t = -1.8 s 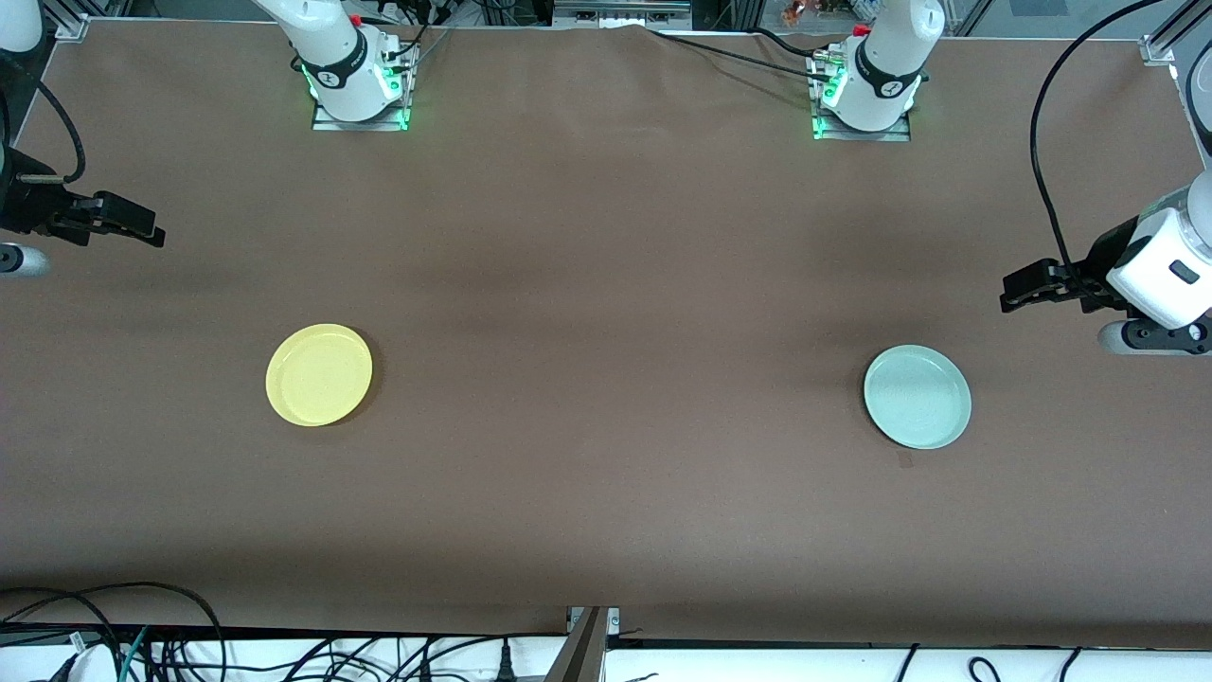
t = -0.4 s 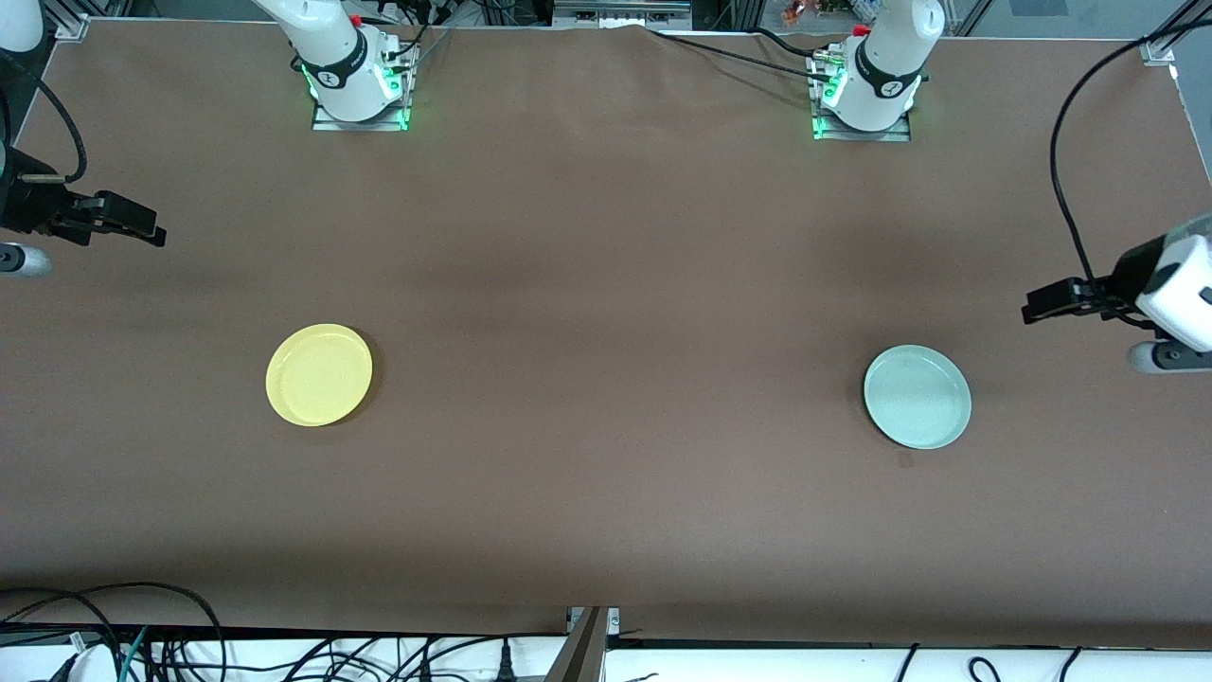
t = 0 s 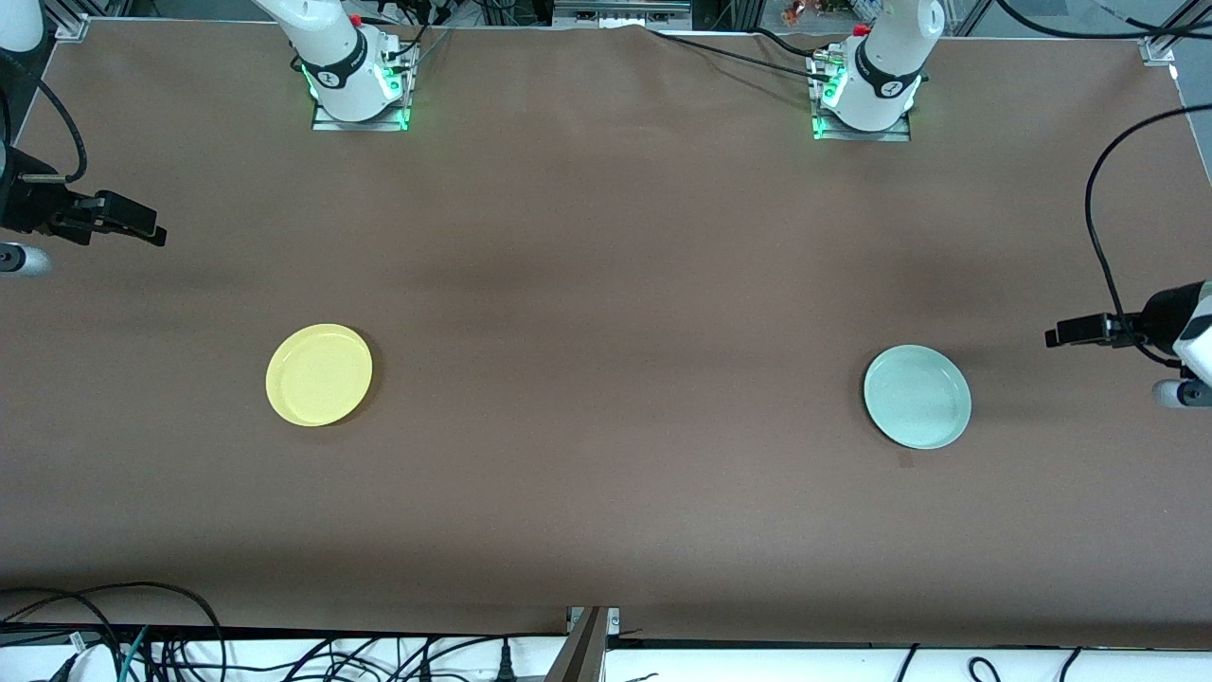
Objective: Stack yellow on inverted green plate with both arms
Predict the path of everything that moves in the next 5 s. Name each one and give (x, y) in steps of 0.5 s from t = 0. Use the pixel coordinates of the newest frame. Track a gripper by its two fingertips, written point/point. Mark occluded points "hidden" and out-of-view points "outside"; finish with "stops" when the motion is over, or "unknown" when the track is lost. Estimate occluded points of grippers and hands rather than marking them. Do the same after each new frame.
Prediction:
pale green plate: (917, 396) (917, 396) (917, 396) (917, 396) (917, 396) (917, 396) (917, 396) (907, 396) (889, 415) (838, 428) (774, 437)
robot's left gripper: (1049, 338)/(1110, 340) (1020, 373)/(1067, 377) (988, 386)/(1029, 391) (961, 388)/(1001, 394) (947, 389)/(987, 395) (944, 388)/(982, 394) (948, 390)/(964, 393) (956, 396)/(956, 396) (952, 430)/(954, 430) (897, 452)/(898, 453) (827, 460)/(828, 461)

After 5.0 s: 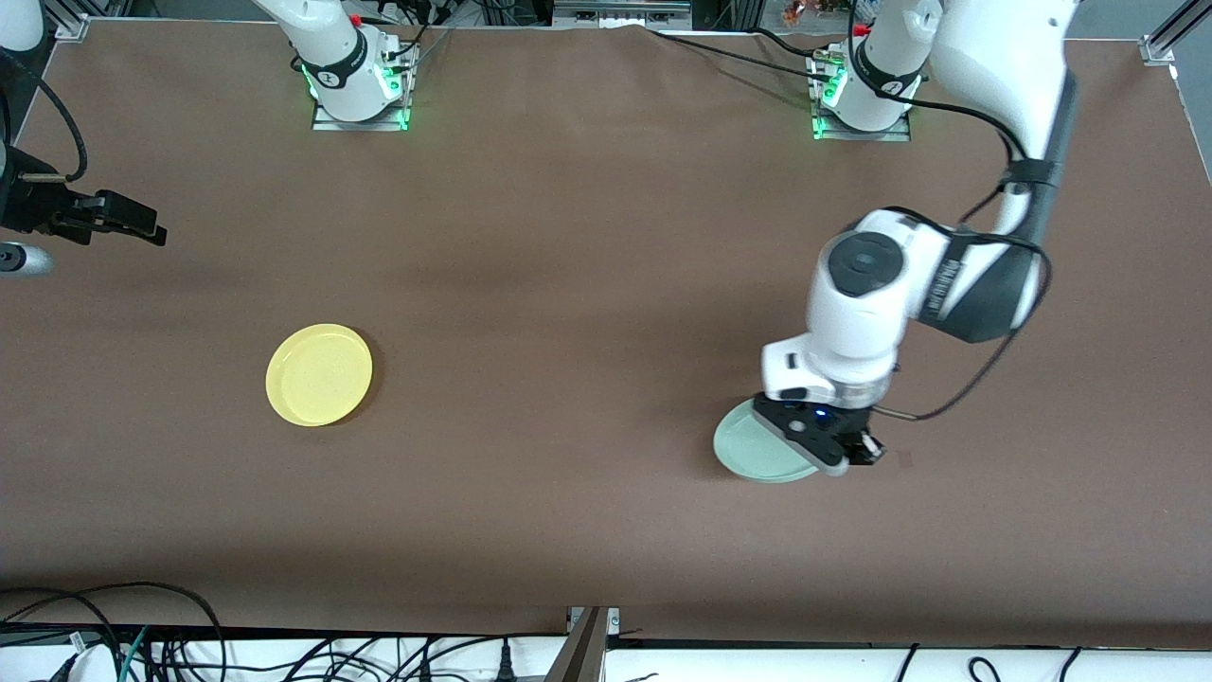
pale green plate: (773, 438) (729, 452) (700, 433) (671, 412) (655, 399) (634, 380) (619, 364) stops
robot's left gripper: (825, 460)/(827, 461) (766, 460)/(767, 461) (722, 442)/(723, 443) (692, 407)/(693, 407) (671, 381)/(672, 381) (647, 359)/(648, 359) (613, 323)/(632, 325) (576, 284)/(611, 290) (571, 278)/(615, 284) (642, 332)/(696, 344) (734, 378)/(798, 383)

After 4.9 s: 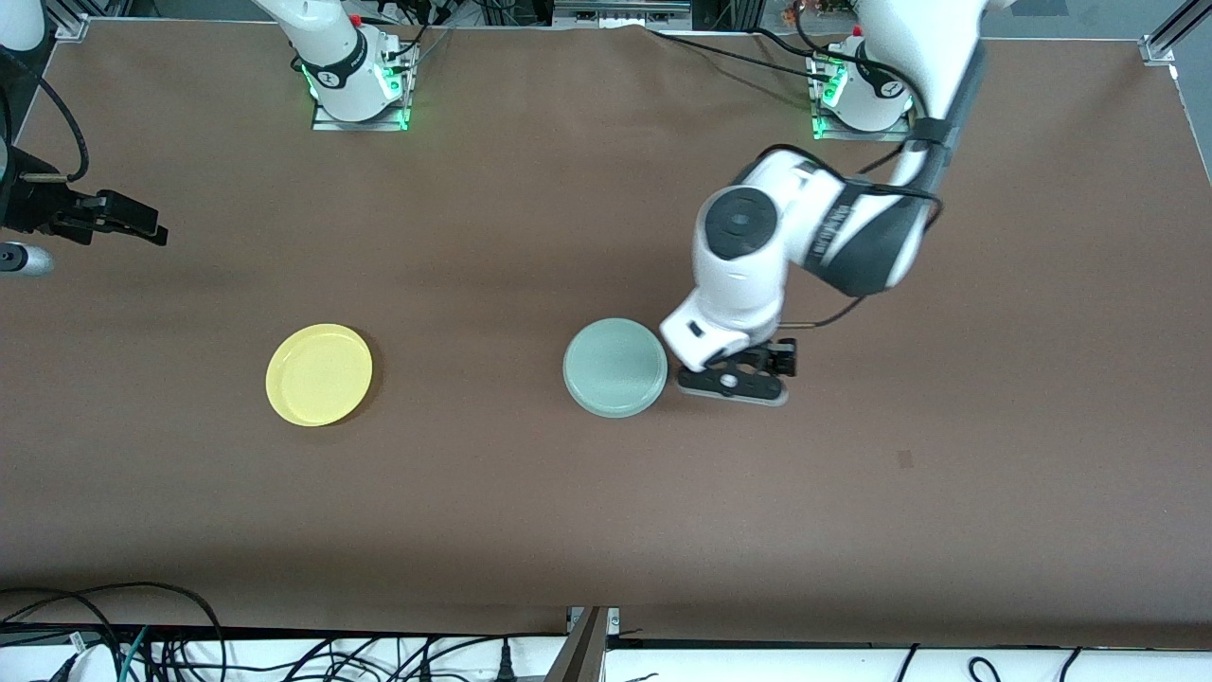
yellow plate: (318, 375) (318, 375) (318, 375) (318, 375) (318, 375) (318, 375) (318, 375) (318, 375) (320, 375) (341, 375) (382, 375)
robot's left gripper: (703, 367)/(764, 376) (820, 380)/(889, 380) (909, 348)/(983, 344) (963, 319)/(1038, 315) (997, 301)/(1072, 304) (994, 297)/(1070, 301) (1008, 279)/(1087, 283) (1004, 266)/(1081, 270) stops
robot's right gripper: (92, 237)/(161, 238) (92, 237)/(161, 238) (92, 237)/(161, 238) (92, 237)/(161, 238) (93, 237)/(161, 238) (95, 238)/(163, 239) (165, 324)/(222, 327) (240, 371)/(284, 375) (265, 371)/(283, 372) (276, 368)/(277, 368) (326, 366)/(327, 366)

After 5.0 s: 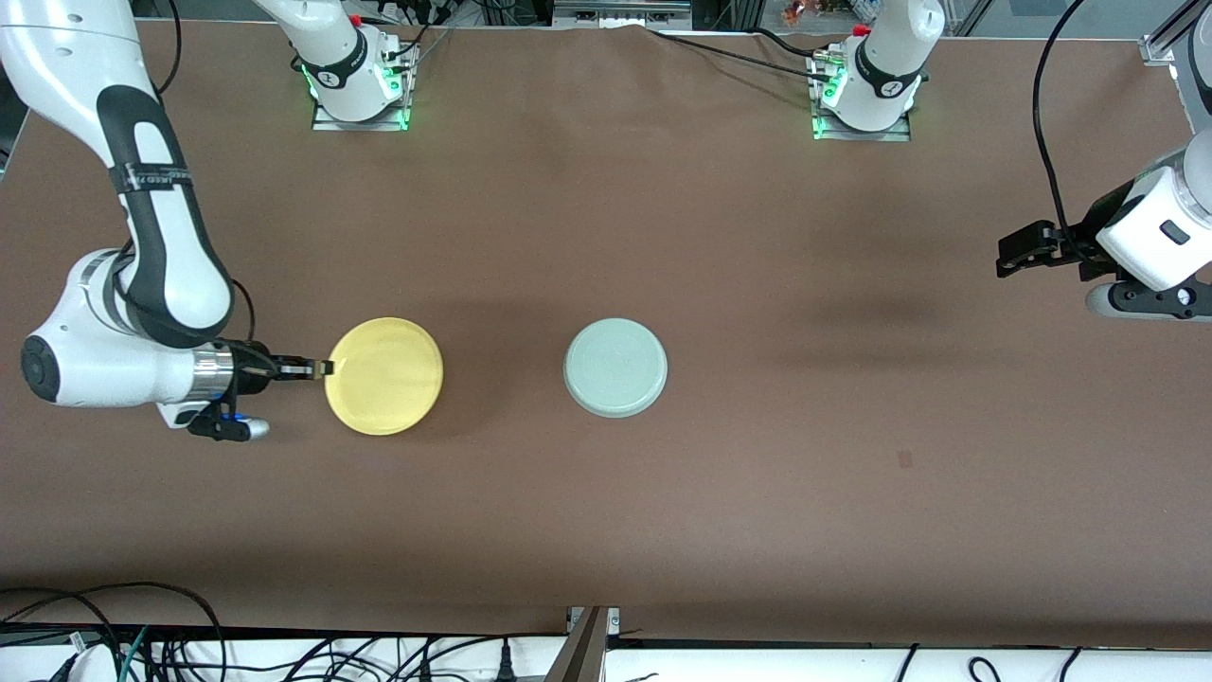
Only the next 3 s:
yellow plate: (383, 375) (505, 382) (585, 379) (607, 368) (614, 360) stops
robot's right gripper: (327, 366)/(328, 367) (465, 365)/(466, 365) (536, 357)/(537, 357) (564, 343)/(565, 344) (543, 346)/(571, 351) (378, 339)/(437, 348) (142, 261)/(211, 264)

